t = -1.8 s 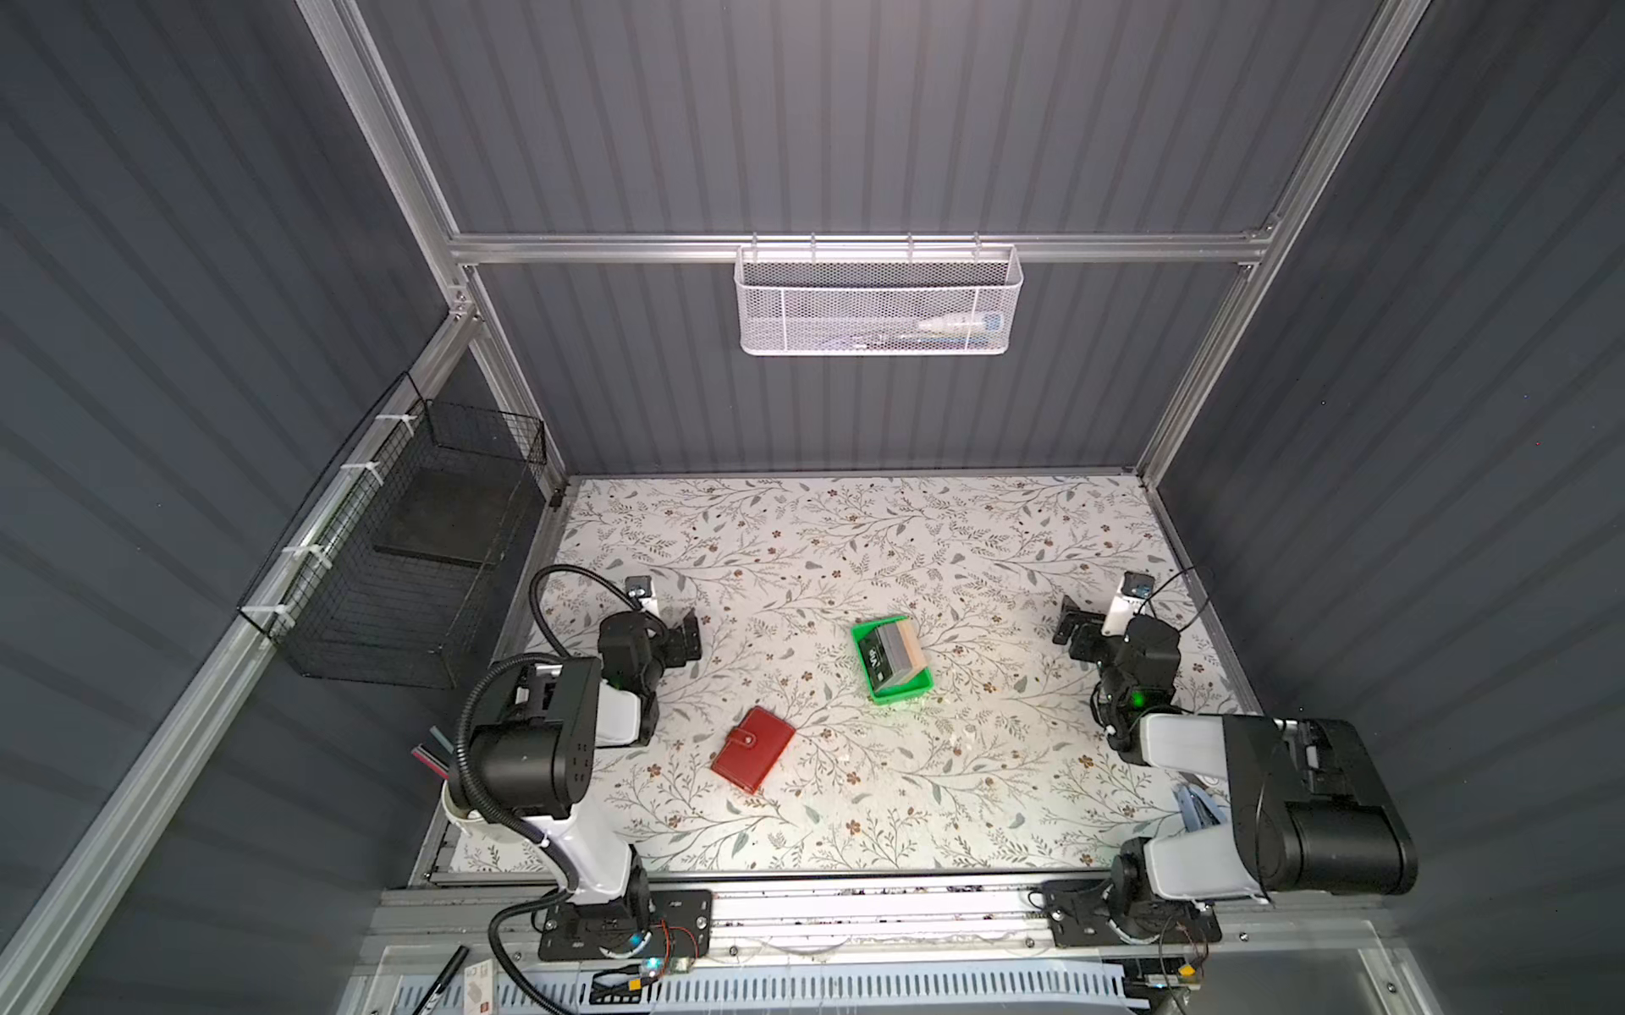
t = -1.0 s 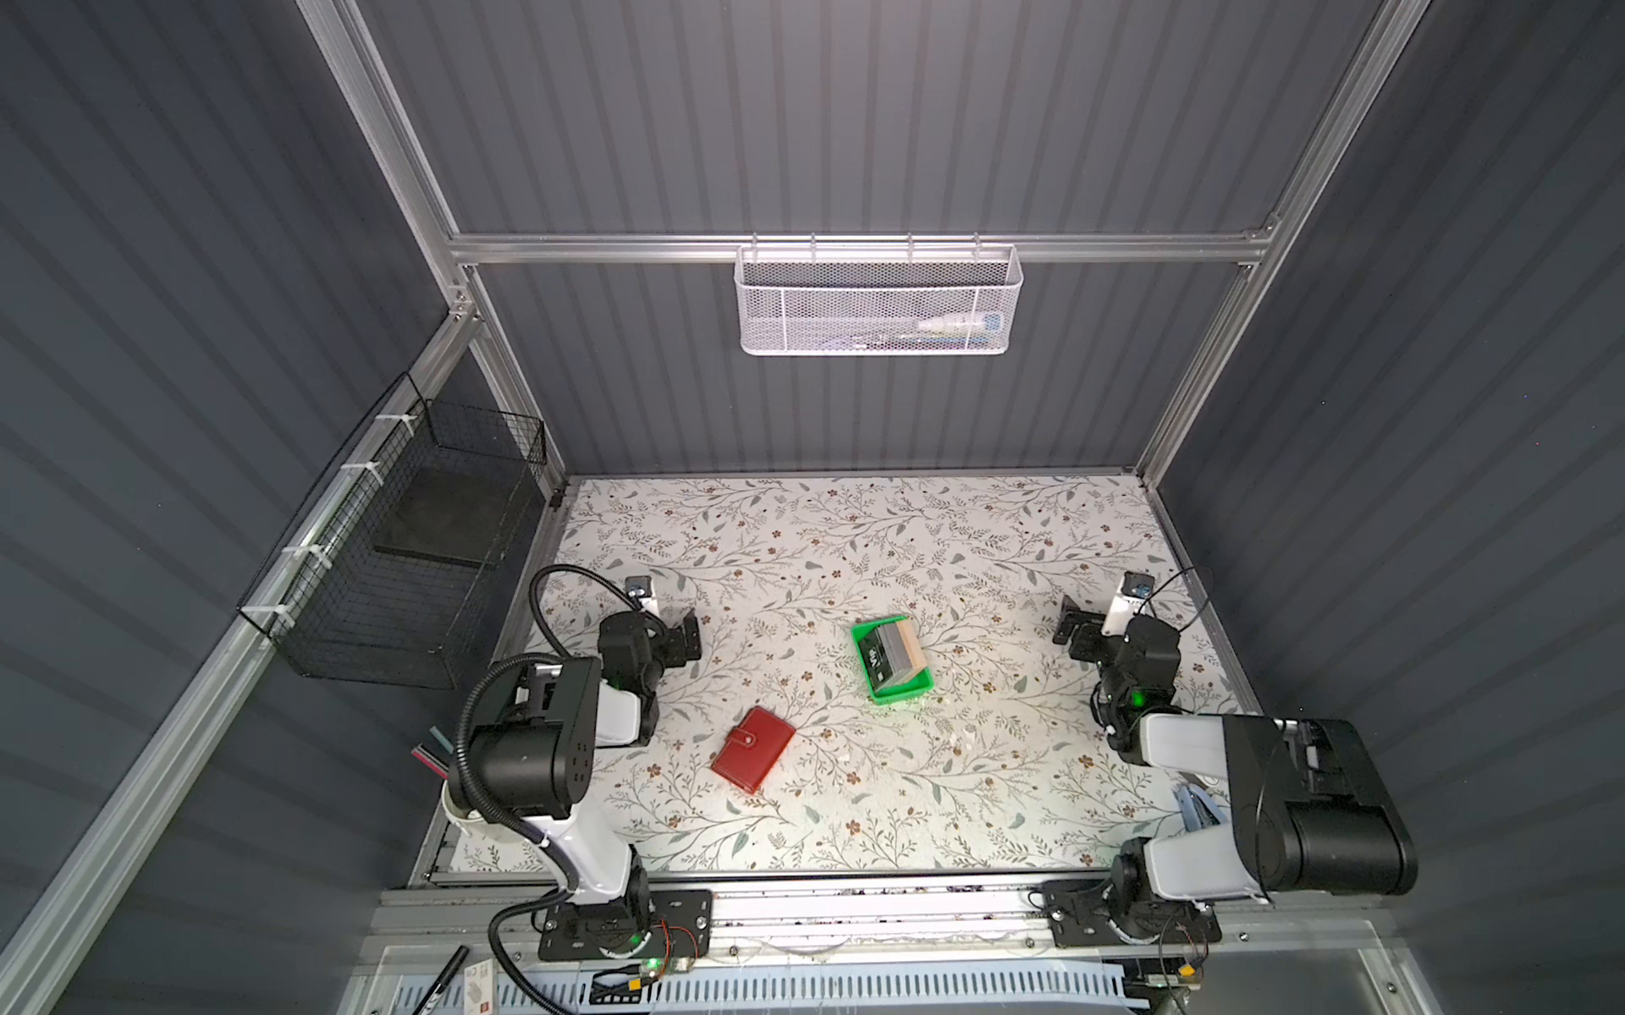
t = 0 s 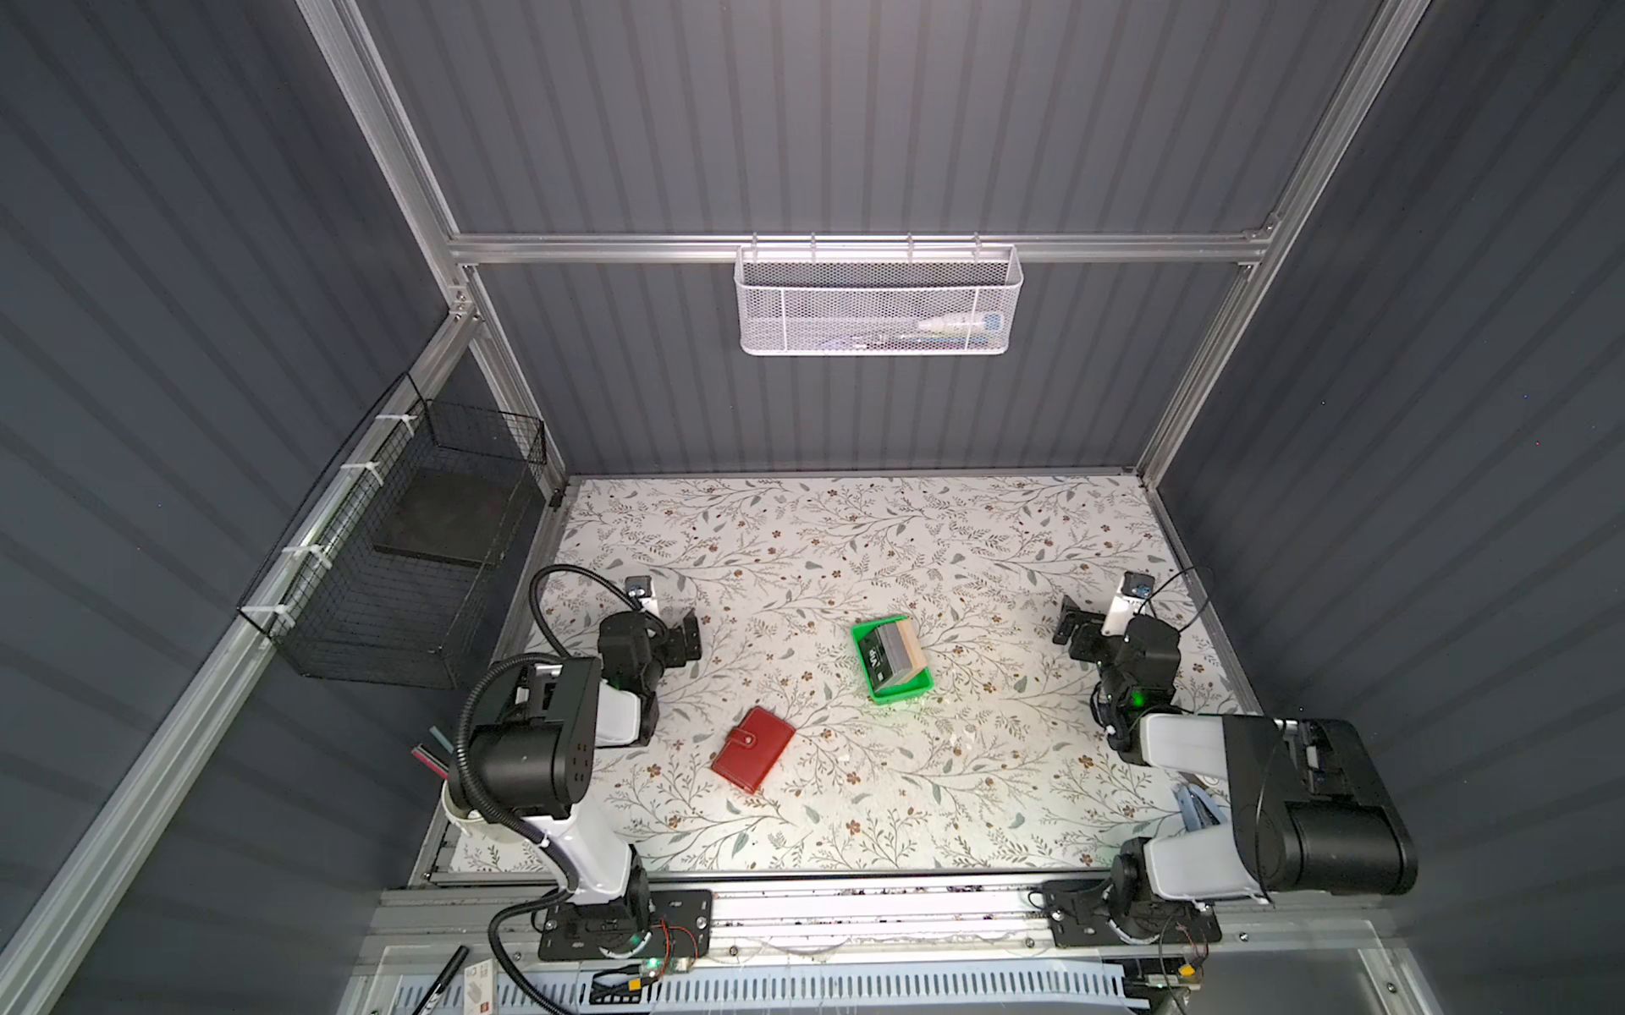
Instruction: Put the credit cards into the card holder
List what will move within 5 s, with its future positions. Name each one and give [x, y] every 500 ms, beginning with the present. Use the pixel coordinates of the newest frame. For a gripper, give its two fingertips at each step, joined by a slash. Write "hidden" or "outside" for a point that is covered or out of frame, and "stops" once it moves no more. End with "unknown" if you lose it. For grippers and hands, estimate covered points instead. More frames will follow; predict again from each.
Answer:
red card holder: [752, 749] [752, 749] [752, 749] [752, 749] [752, 749] [752, 749] [752, 749] [752, 749] [752, 749] [777, 749] [808, 749]
robot's left gripper: [635, 617]/[692, 614] [635, 617]/[692, 613] [638, 615]/[696, 613] [658, 587]/[719, 582] [710, 641]/[769, 637] [704, 705]/[763, 688] [704, 743]/[763, 720] [708, 739]/[764, 717] [711, 728]/[764, 708] [717, 739]/[766, 720] [735, 744]/[784, 727]
robot's right gripper: [1070, 595]/[1131, 603] [1070, 595]/[1131, 603] [1079, 586]/[1143, 597] [1079, 563]/[1141, 581] [989, 627]/[1043, 640] [977, 657]/[1027, 670] [951, 700]/[1003, 701] [942, 720]/[996, 715] stops

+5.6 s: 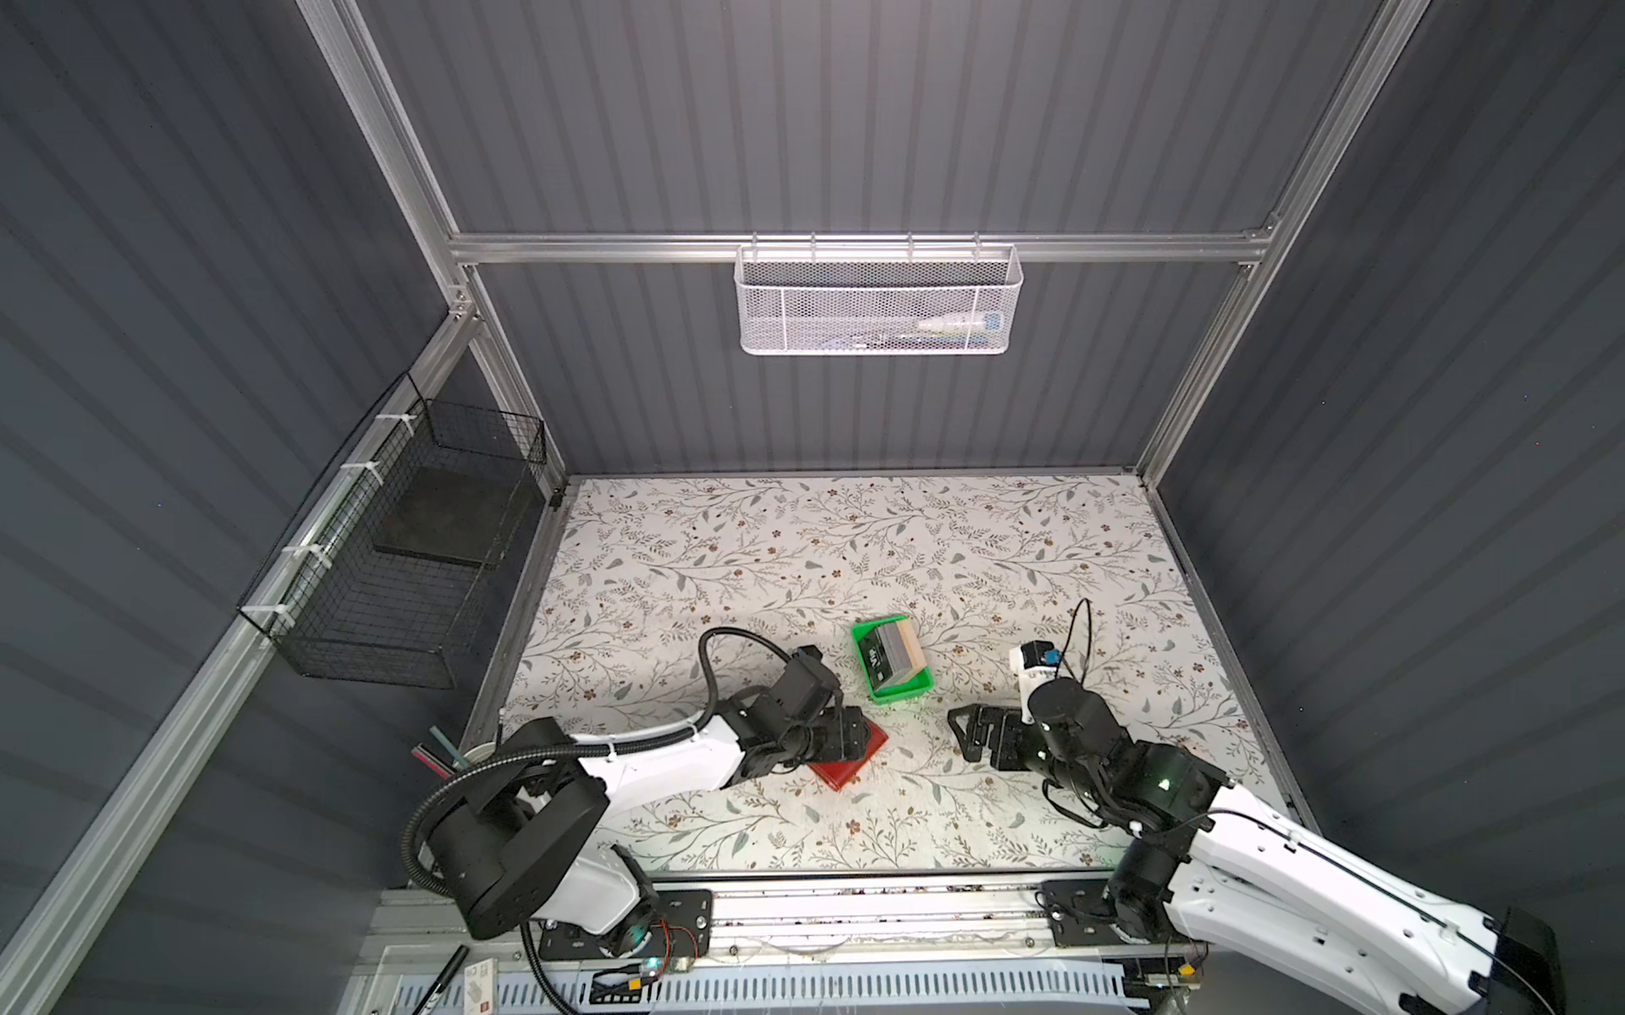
robot's left gripper: [819, 738]/[869, 734] [826, 722]/[877, 719] [795, 756]/[845, 747] [799, 760]/[846, 748] [778, 752]/[822, 734] [774, 751]/[818, 734] [774, 749]/[818, 733] [781, 763]/[822, 747] [793, 766]/[833, 752] stops
robot's right gripper: [951, 714]/[1006, 715] [946, 720]/[1000, 718] [920, 737]/[954, 732] [899, 771]/[914, 767] [879, 796]/[890, 793] [835, 772]/[842, 770] [822, 742]/[834, 738] [840, 714]/[860, 710] [840, 713]/[868, 710] [861, 736]/[890, 736] [868, 767]/[894, 766]

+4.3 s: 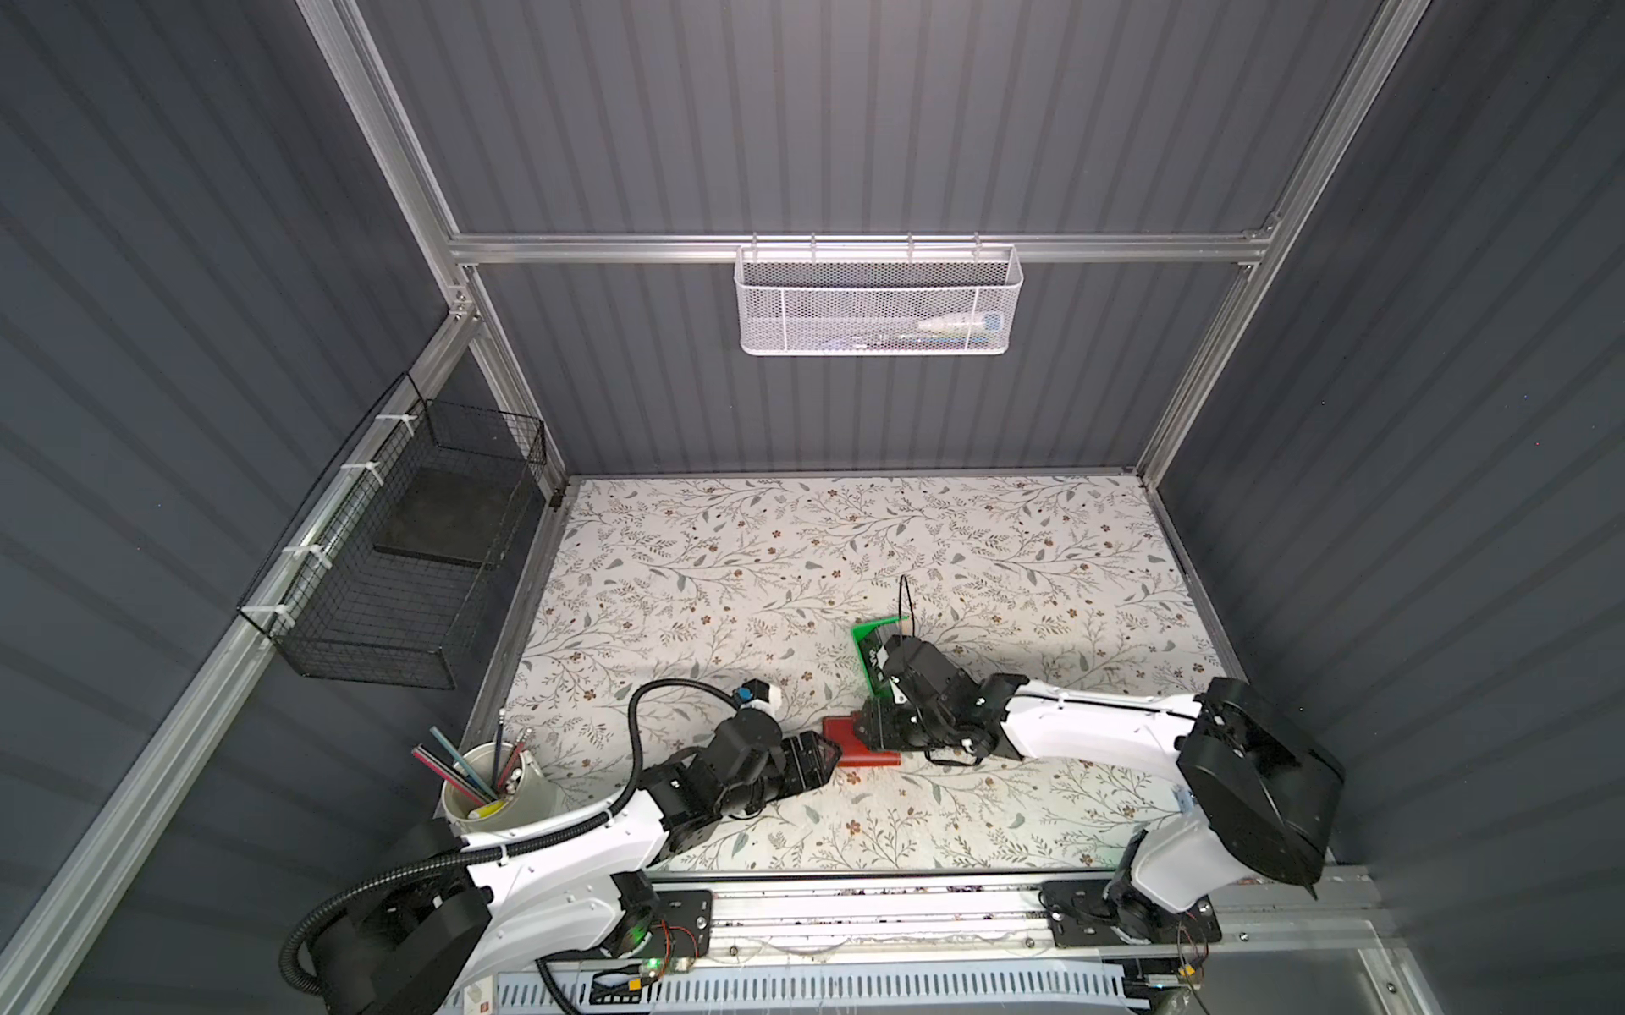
robot's right gripper: [855, 726]/[884, 726] [864, 757]/[892, 756] [884, 751]/[908, 751] [889, 744]/[907, 745] [871, 763]/[888, 763] [835, 782]/[851, 779] [863, 743]/[881, 743] [867, 728]/[887, 730] [864, 725]/[886, 727] [864, 768]/[882, 768] [881, 753]/[903, 754]

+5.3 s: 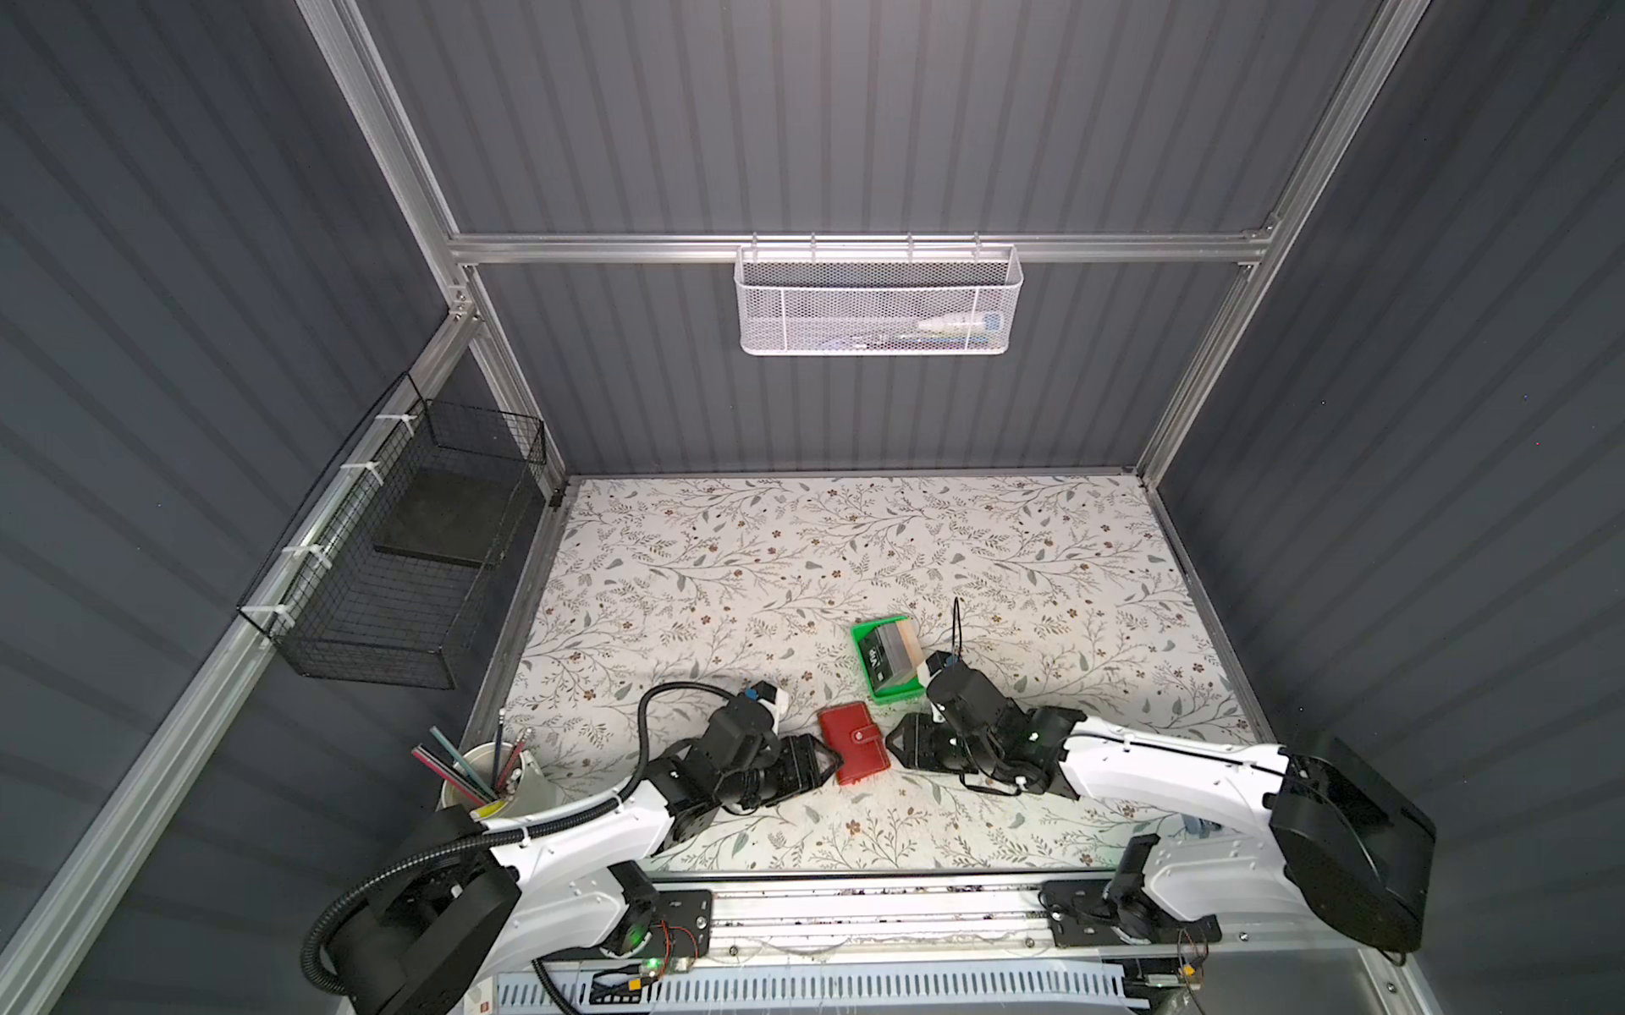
robot's right gripper: [886, 739]/[908, 741] [880, 742]/[901, 742] [877, 741]/[895, 741] stops

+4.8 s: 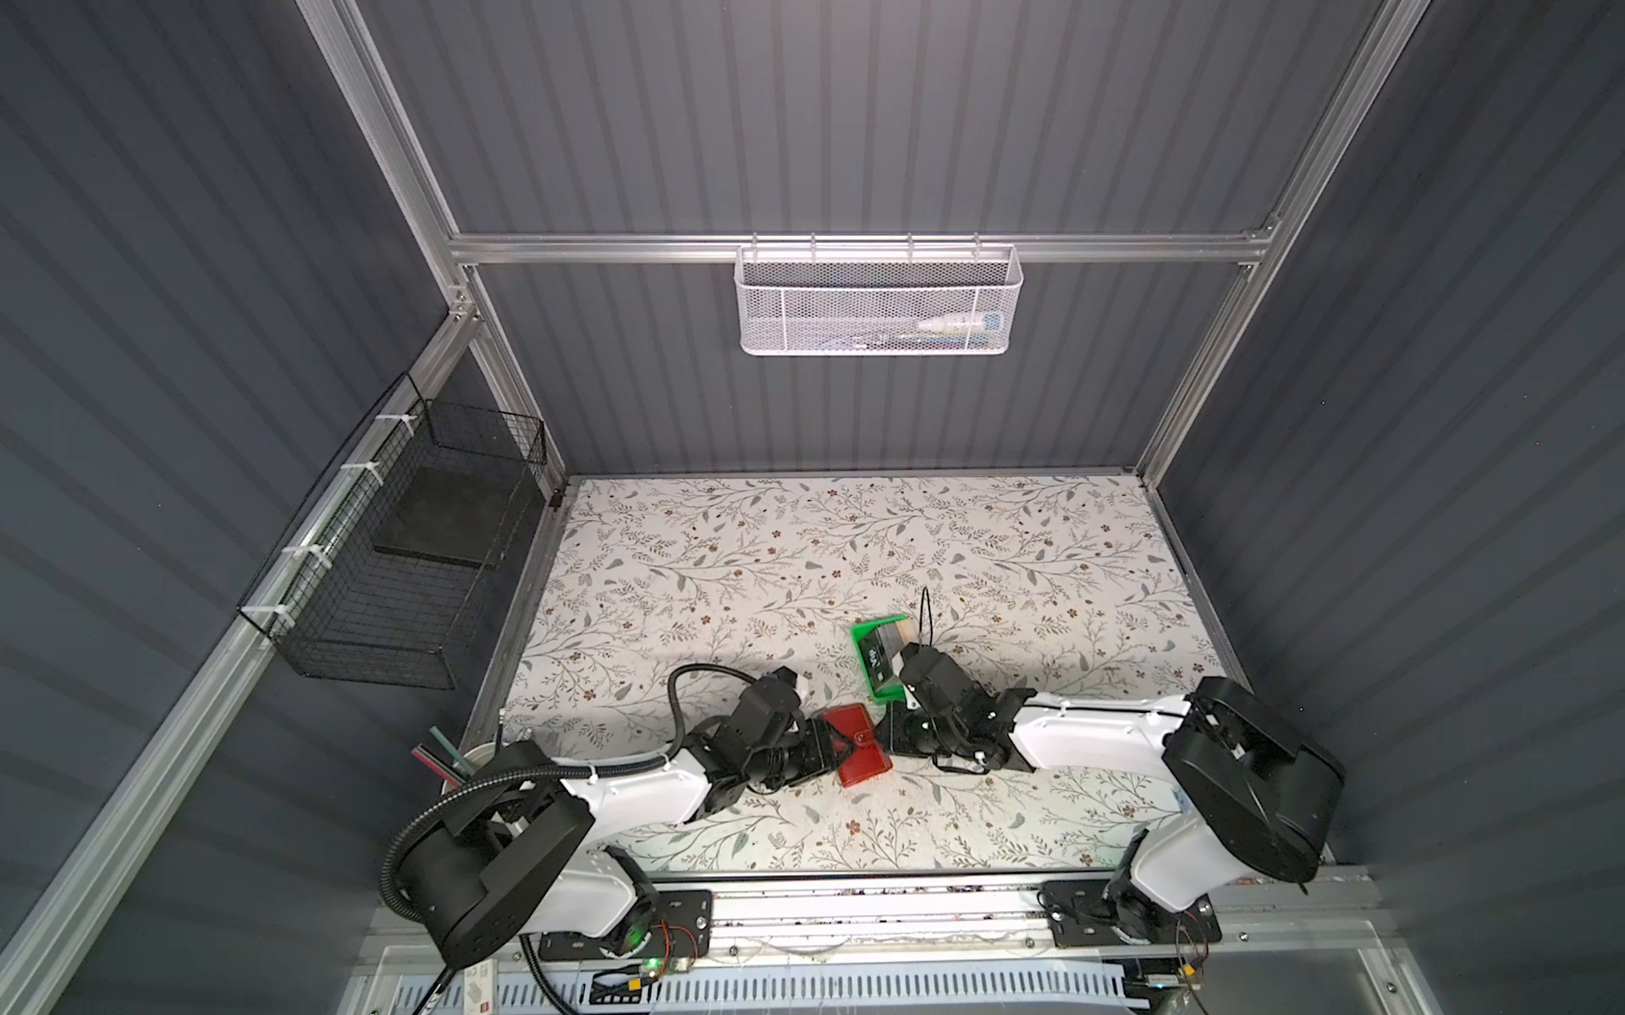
red card holder: [856, 743] [862, 743] [865, 743] [867, 743] [881, 759] [893, 767] stops
robot's left gripper: [833, 757]/[854, 748] [838, 757]/[858, 749] [840, 757]/[857, 750] [846, 753]/[861, 746] [859, 771]/[876, 764] [870, 773]/[887, 766] [874, 772]/[891, 765] [880, 771]/[896, 763] stops
robot's right gripper: [875, 729]/[879, 730] [883, 733]/[895, 734] [870, 729]/[890, 731] [880, 727]/[887, 727] [902, 750]/[908, 751] [919, 760]/[935, 764] [919, 763]/[934, 765] [921, 761]/[929, 763] [922, 761]/[929, 762] [923, 761]/[936, 764] [925, 759]/[944, 760]

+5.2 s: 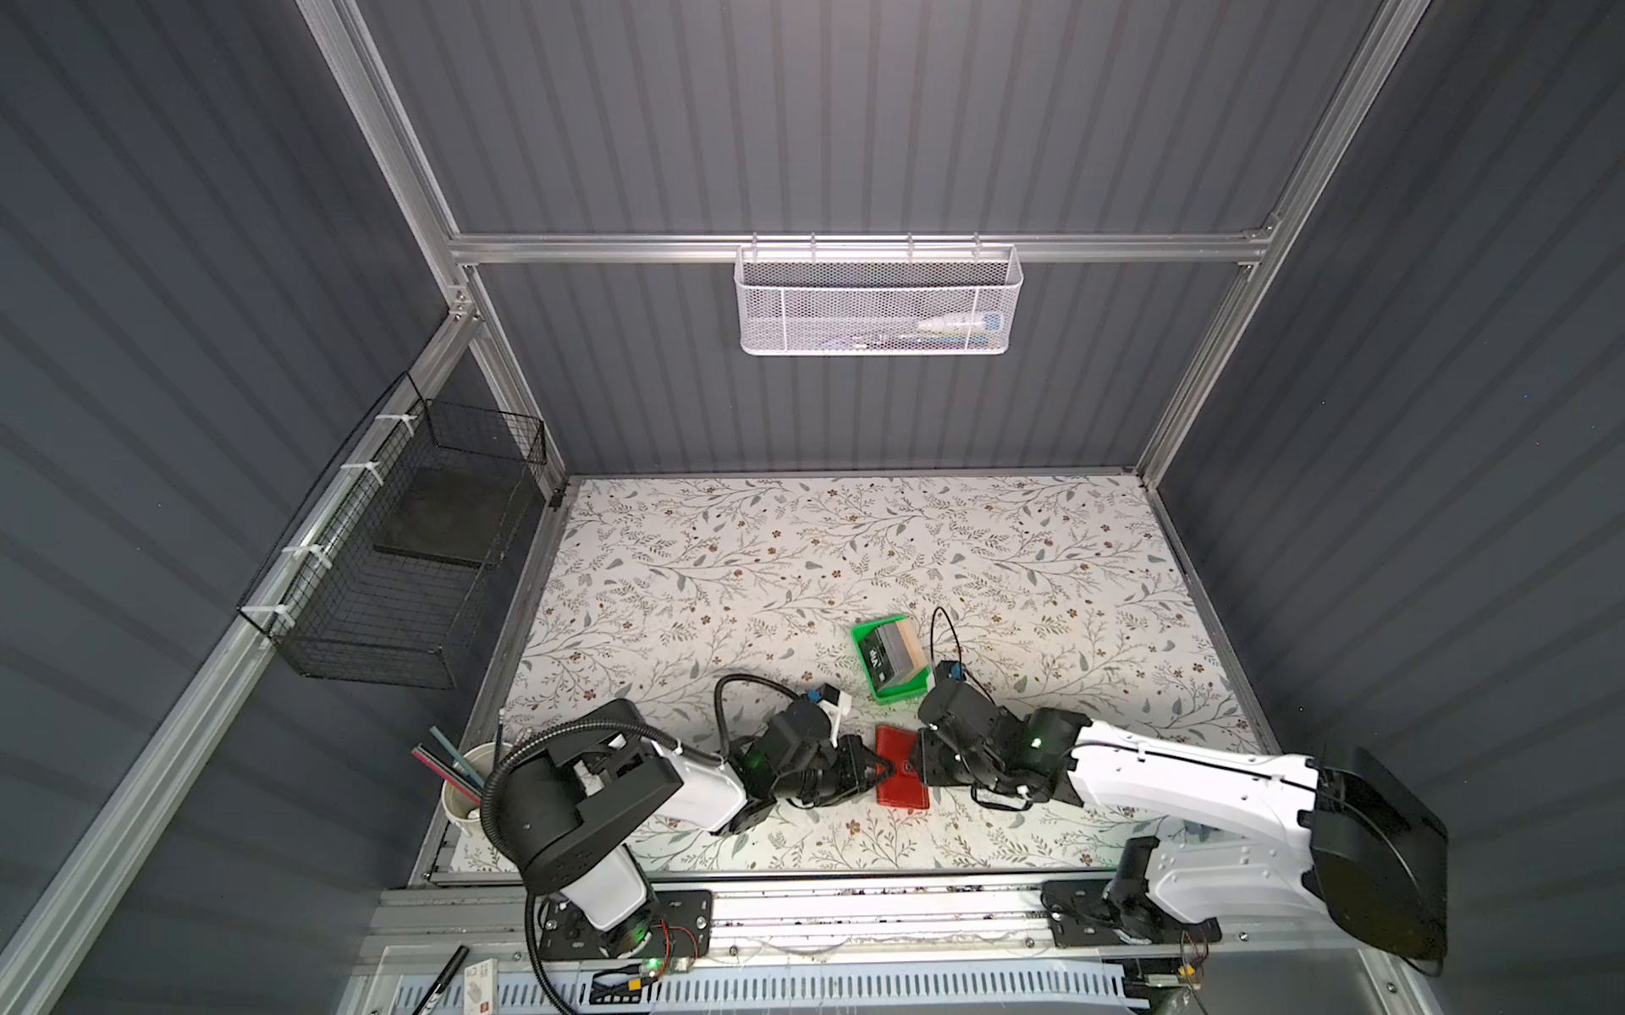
robot's left gripper: [890, 772]/[893, 770] [889, 773]/[893, 771] [886, 772]/[890, 770] [888, 769]/[892, 768] [888, 769]/[892, 767] [888, 769]/[892, 767] [888, 768]/[891, 767] [887, 769]/[891, 767] [877, 777]/[887, 773] [863, 769]/[893, 759] [855, 769]/[895, 756]

